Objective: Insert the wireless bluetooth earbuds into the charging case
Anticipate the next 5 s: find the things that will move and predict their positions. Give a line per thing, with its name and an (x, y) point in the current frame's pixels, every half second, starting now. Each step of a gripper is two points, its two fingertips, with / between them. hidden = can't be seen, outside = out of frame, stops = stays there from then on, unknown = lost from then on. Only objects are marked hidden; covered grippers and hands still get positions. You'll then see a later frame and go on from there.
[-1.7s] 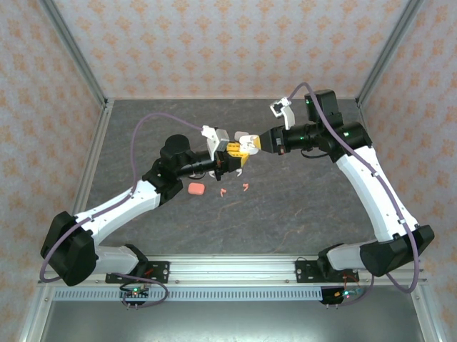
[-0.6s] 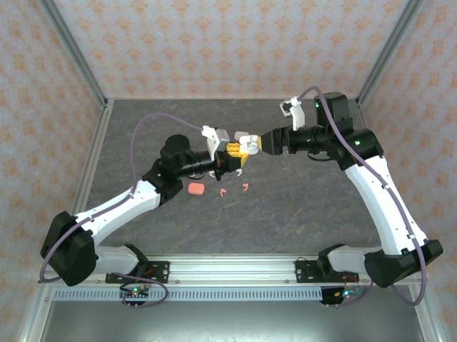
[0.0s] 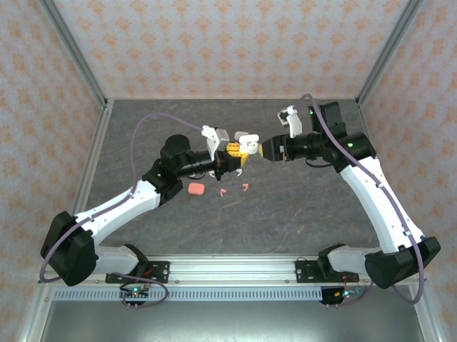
robot's right gripper: (260, 150)/(270, 148) (259, 147)/(269, 145) (260, 146)/(270, 144) (261, 144)/(271, 143) (263, 141)/(276, 139) (258, 143)/(272, 143) (256, 142)/(270, 142) (257, 139)/(272, 139) (250, 133)/(260, 135) (245, 140)/(250, 140) (250, 143)/(256, 141)

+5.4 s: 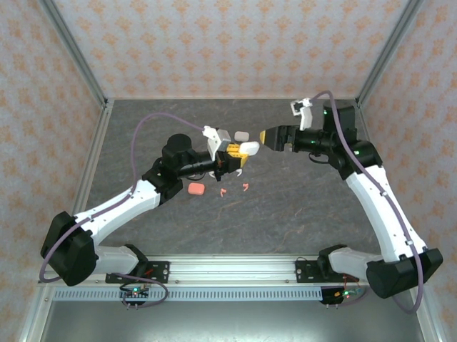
white charging case: (249, 148) (233, 135) (225, 143) (226, 143) (226, 143) (226, 143) (226, 143) (226, 143) (226, 143) hidden hidden
pink charging case: (196, 189) (196, 189) (196, 189) (196, 189) (196, 189) (196, 189) hidden hidden (200, 182) (218, 154) (219, 152)
robot's left gripper: (245, 151)/(247, 154) (229, 139)/(232, 140) (223, 145)/(225, 145) (214, 145)/(225, 144) (179, 130)/(195, 127) (137, 158)/(155, 147) (133, 165)/(150, 151) (135, 165)/(151, 152) (146, 162)/(160, 152) (184, 145)/(194, 141) (209, 150)/(217, 150)
robot's right gripper: (261, 136)/(276, 134) (291, 136)/(317, 142) (298, 136)/(325, 142) (294, 138)/(321, 142) (241, 165)/(264, 158) (196, 191)/(212, 177) (192, 200)/(204, 184) (195, 198)/(203, 186) (205, 192)/(210, 184) (220, 160)/(226, 151) (221, 159)/(227, 149)

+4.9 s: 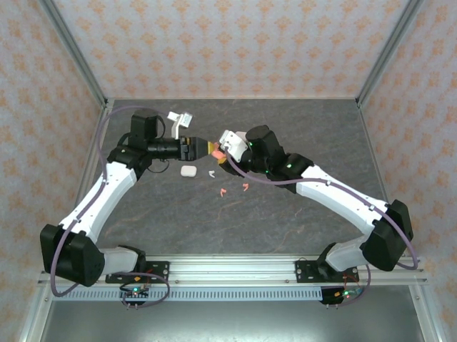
pink charging case: (218, 152) (219, 149) (219, 145) (220, 142) (224, 141) (228, 141) (229, 142) (223, 148) (218, 154) stops
robot's left gripper: (206, 147)/(214, 148) (216, 152)/(221, 153) (218, 153)/(221, 153) (221, 146)/(222, 148) (227, 144)/(229, 147) (228, 143)/(230, 146) (230, 145)/(232, 148) (221, 152)/(223, 155) (214, 159)/(216, 163) stops
robot's right gripper: (221, 159)/(227, 149) (220, 156)/(226, 146) (220, 159)/(228, 146) (247, 143)/(263, 128) (238, 139)/(251, 131) (235, 140)/(248, 132) (235, 131)/(249, 125) (250, 131)/(265, 128) (232, 166)/(243, 165) (217, 183)/(225, 180) (215, 189)/(222, 187)

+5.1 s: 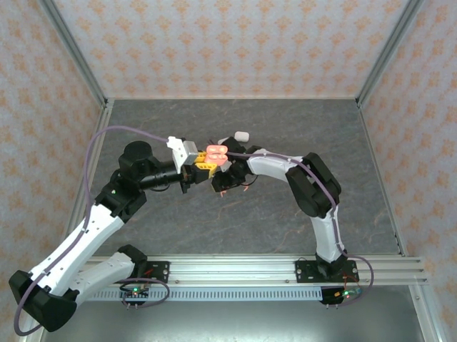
pink charging case: (217, 155) (218, 155) (222, 154) (226, 153) (231, 152) (231, 152) (231, 152) (227, 150) (217, 143) (213, 141) (214, 140)
pink earbud: (223, 192) (221, 194) (226, 179) (230, 163) (235, 148) hidden hidden hidden (221, 143) stops
robot's left gripper: (215, 160)/(216, 164) (215, 160)/(217, 165) (216, 160)/(217, 164) (224, 156)/(225, 159) (229, 157)/(231, 160) (230, 158)/(231, 161) (230, 159)/(232, 162) (229, 155)/(231, 159) (216, 149)/(219, 152) (213, 145)/(215, 149) (213, 145)/(215, 150)
robot's right gripper: (216, 190)/(222, 187) (221, 194)/(225, 192) (231, 187)/(234, 186) (254, 148)/(258, 146) (240, 145)/(244, 142) (230, 148)/(233, 144) (228, 152)/(232, 147) (234, 141)/(246, 132) (257, 136)/(269, 137) (246, 178)/(257, 180) (243, 183)/(251, 184)

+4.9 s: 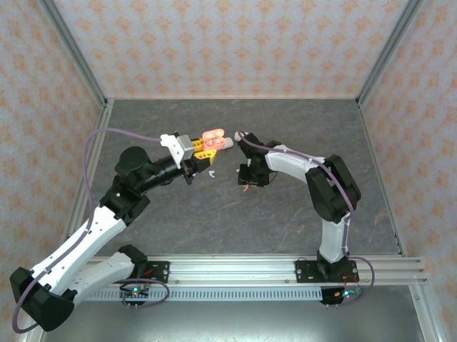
pink charging case: (214, 140) (214, 141) (214, 141) (214, 142) (220, 144) (231, 144) (234, 145) (234, 145) (236, 147) (239, 145) (241, 143)
pink earbud: (218, 143) (219, 144) (219, 144) (219, 144) (224, 144) (234, 144) (238, 144) (238, 144) (240, 146) (242, 146) hidden
pink earbud: (246, 187) (246, 187) (245, 187) (244, 187) hidden (246, 140) (240, 139) (238, 142) (234, 145) (236, 145) hidden
robot's left gripper: (213, 145)/(215, 149) (213, 146)/(215, 151) (213, 147)/(215, 151) (213, 149)/(215, 153) (219, 150)/(222, 153) (231, 150)/(233, 153) (234, 150)/(235, 153) (234, 150)/(236, 153) (236, 151)/(237, 154) (238, 150)/(240, 154) (240, 148)/(242, 152)
robot's right gripper: (243, 183)/(252, 184) (243, 184)/(250, 185) (243, 185)/(247, 185) (244, 180)/(248, 180) (250, 152)/(254, 151) (248, 139)/(252, 136) (244, 137)/(247, 134) (242, 142)/(245, 139) (241, 144)/(249, 136) (250, 128)/(266, 119) (234, 143)/(243, 138)

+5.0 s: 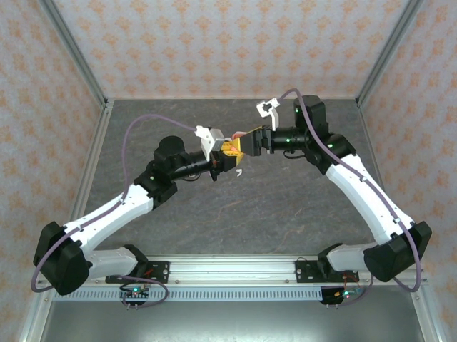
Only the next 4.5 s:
pink charging case: (241, 143) (241, 145) (233, 140) (218, 135) (208, 139) (208, 146) (208, 151) hidden hidden hidden
robot's left gripper: (240, 148)/(242, 152) (241, 147)/(243, 150) (239, 147)/(241, 150) (212, 134)/(215, 135) (209, 149)/(212, 148) (199, 152)/(208, 150) (163, 132)/(174, 127) (137, 159)/(148, 149) (138, 166)/(149, 156) (138, 168)/(150, 157)
robot's right gripper: (234, 143)/(243, 138) (237, 143)/(245, 136) (247, 136)/(262, 129) (275, 133)/(294, 140) (274, 140)/(293, 150) (270, 143)/(289, 151) (225, 157)/(247, 152) (186, 169)/(201, 155) (183, 178)/(194, 164) (186, 178)/(193, 167)

